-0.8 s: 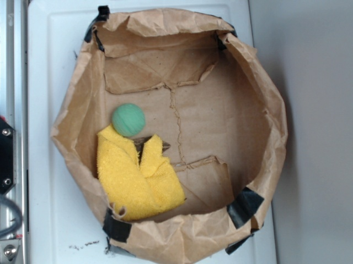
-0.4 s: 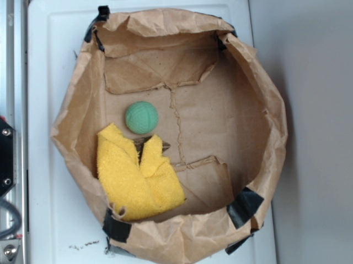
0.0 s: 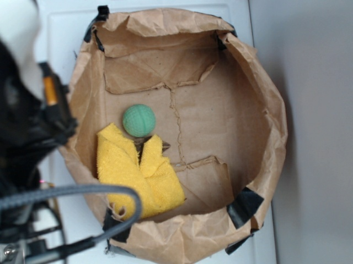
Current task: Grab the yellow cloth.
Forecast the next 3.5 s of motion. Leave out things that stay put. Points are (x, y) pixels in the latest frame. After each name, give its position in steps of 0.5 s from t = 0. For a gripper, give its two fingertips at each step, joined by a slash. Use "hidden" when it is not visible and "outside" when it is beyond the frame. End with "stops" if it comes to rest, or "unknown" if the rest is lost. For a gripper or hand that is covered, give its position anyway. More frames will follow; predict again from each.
yellow cloth: (138, 176) (138, 176) (138, 176) (138, 175) (137, 175) (139, 168) (148, 139) (155, 116)
black robot gripper: (47, 193)/(50, 127) (102, 177)/(101, 115) (158, 161)/(152, 104) (168, 163)/(162, 113) (148, 176)/(146, 138) (133, 178)/(133, 150) (139, 140)/(137, 116) (143, 110)/(141, 88)

